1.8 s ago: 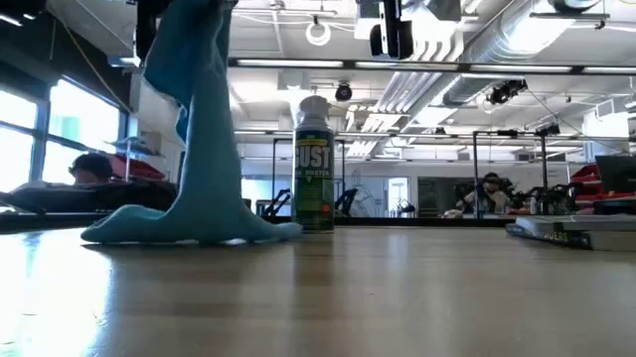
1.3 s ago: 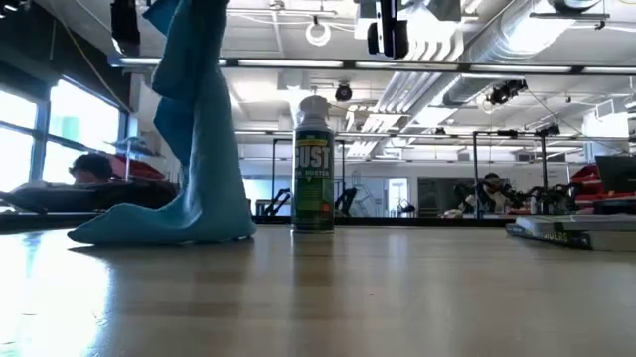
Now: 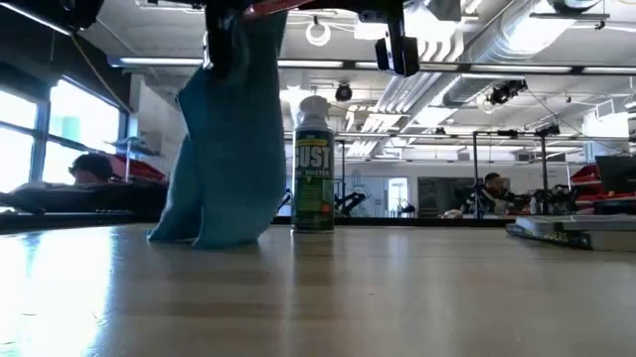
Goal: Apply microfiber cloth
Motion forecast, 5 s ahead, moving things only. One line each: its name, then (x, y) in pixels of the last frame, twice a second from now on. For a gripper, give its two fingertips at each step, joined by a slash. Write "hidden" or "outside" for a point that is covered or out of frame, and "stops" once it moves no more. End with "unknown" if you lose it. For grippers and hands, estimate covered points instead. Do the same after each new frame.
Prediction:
blue microfiber cloth: (231, 129) (246, 131) (277, 117) (278, 122) (274, 116) (257, 111) (246, 113) (245, 120) (244, 127) (230, 127) (209, 123)
phone in pink case: (283, 0) (278, 0) (298, 7) (310, 14) (302, 8) (294, 4) (289, 5) (285, 9) (281, 14) (270, 6) (260, 0)
left gripper: outside outside (268, 6)/(260, 2) (282, 12)/(274, 6) (271, 8)/(263, 3) (253, 4)/(245, 1) (247, 5)/(239, 1) (254, 8)/(246, 4) (260, 12)/(252, 6) (243, 11)/(235, 5) (217, 4)/(209, 0)
right gripper: (297, 9)/(297, 0) (296, 2)/(296, 0) (298, 17)/(298, 5) (316, 21)/(314, 8) (305, 15)/(304, 4) (299, 10)/(298, 1) (299, 10)/(298, 2) (301, 15)/(300, 4) (303, 19)/(301, 7) (296, 9)/(294, 3) (294, 3)/(292, 0)

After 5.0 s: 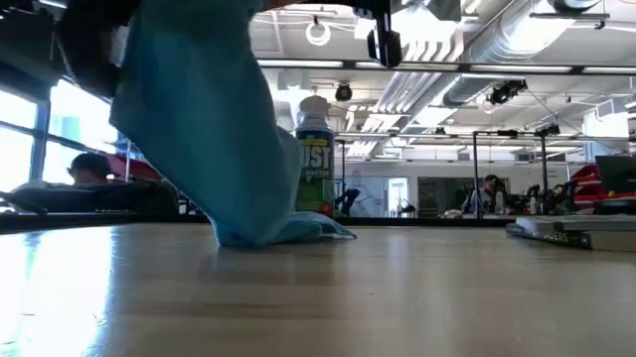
blue microfiber cloth: (209, 123) (228, 125) (251, 132) (257, 130) (267, 133) (275, 140) (273, 139) (268, 142) (237, 165) (210, 169) (210, 162)
phone in pink case: (260, 0) (279, 6) (283, 17) (281, 18) (283, 20) (287, 25) (285, 27) (293, 27) hidden (310, 18) (287, 67)
left gripper: (217, 4)/(209, 0) (232, 5)/(224, 1) (265, 11)/(257, 6) (271, 9)/(263, 4) (285, 14)/(278, 9) (299, 23)/(292, 17) (290, 22)/(283, 16) (276, 25)/(269, 19) (211, 67)/(204, 61) (211, 74)/(204, 67) (213, 65)/(206, 58)
right gripper: (294, 3)/(292, 0) (301, 11)/(299, 2) (310, 21)/(308, 8) (309, 22)/(307, 9) (311, 24)/(308, 12) (312, 28)/(309, 14) (307, 31)/(305, 15) (316, 26)/(310, 9) outside (326, 20)/(320, 6) (310, 62)/(306, 46)

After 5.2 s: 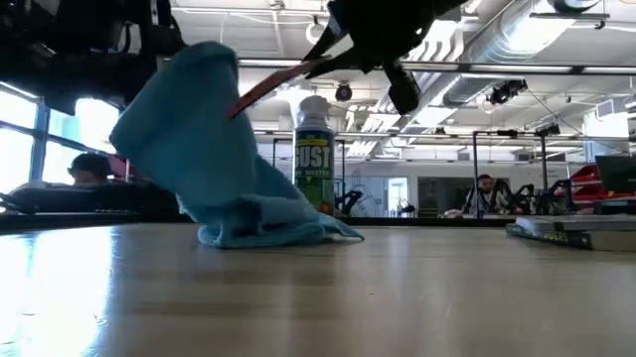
blue microfiber cloth: (211, 160) (234, 146) (219, 127) (197, 136) (156, 210) (163, 215) (167, 218) stops
phone in pink case: (278, 87) (236, 23) (221, 37) (207, 16) (214, 27) hidden hidden hidden hidden (164, 41) (164, 93)
left gripper: (214, 61)/(207, 55) (226, 32)/(220, 25) (215, 17)/(209, 10) (165, 38)/(152, 33) (123, 144)/(90, 144) (182, 73)/(153, 71) (217, 31)/(191, 28) outside outside (170, 35)/(161, 26) (172, 87)/(162, 75)
right gripper: (304, 78)/(301, 61) (272, 26)/(268, 7) (255, 33)/(252, 15) (255, 19)/(249, 2) (248, 31)/(250, 10) outside outside outside outside (235, 77)/(229, 66) (209, 201)/(200, 194)

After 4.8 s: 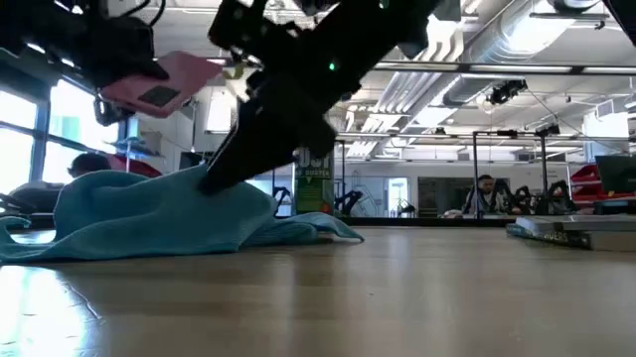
blue microfiber cloth: (167, 218) (167, 219) (256, 84) (232, 74) (235, 58) (190, 76) (268, 65) (300, 59) (280, 62) (266, 55) (263, 46)
phone in pink case: (161, 83) (169, 108) (184, 79) (188, 40) (193, 16) hidden hidden hidden hidden hidden hidden
left gripper: (169, 77)/(159, 65) (177, 102)/(167, 90) (191, 79)/(189, 68) (189, 43)/(187, 28) (193, 18)/(188, 7) outside outside outside (205, 0)/(199, 0) (208, 0)/(202, 0) (211, 1)/(205, 0)
right gripper: (207, 196)/(197, 188) (213, 208)/(206, 202) (242, 52)/(235, 46) (229, 18)/(221, 13) (225, 6)/(217, 1) (202, 7)/(194, 2) outside outside outside outside outside

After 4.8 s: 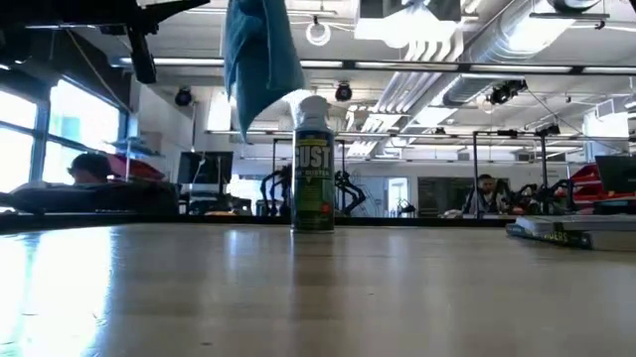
blue microfiber cloth: (260, 46) (267, 46) (273, 47) (243, 67) (284, 50) (242, 55) (245, 65) (266, 74) (286, 83) (281, 79) (272, 88)

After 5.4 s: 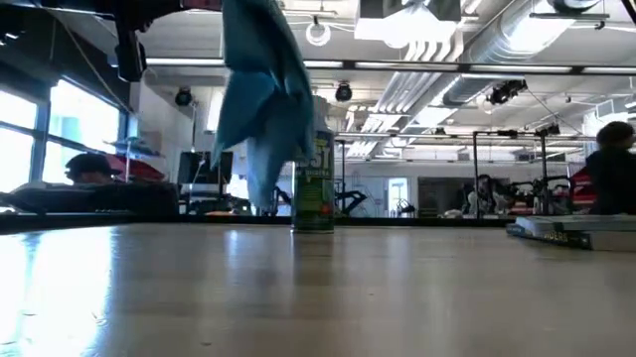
blue microfiber cloth: (265, 99) (265, 103) (258, 52) (267, 57) (275, 63) (289, 73) (283, 63) (260, 40) (241, 25) (240, 52) (270, 52)
phone in pink case: (219, 0) (217, 1) (236, 17) (239, 20) (243, 23) (246, 22) hidden hidden hidden hidden hidden
left gripper: (211, 3)/(207, 0) (209, 5)/(205, 0) (227, 21)/(225, 11) (229, 23)/(227, 13) (232, 25)/(230, 15) (234, 24)/(232, 14) outside outside outside outside outside
right gripper: outside outside (248, 8)/(241, 3) (256, 9)/(249, 3) (264, 9)/(257, 4) (279, 9)/(272, 4) outside outside outside outside outside

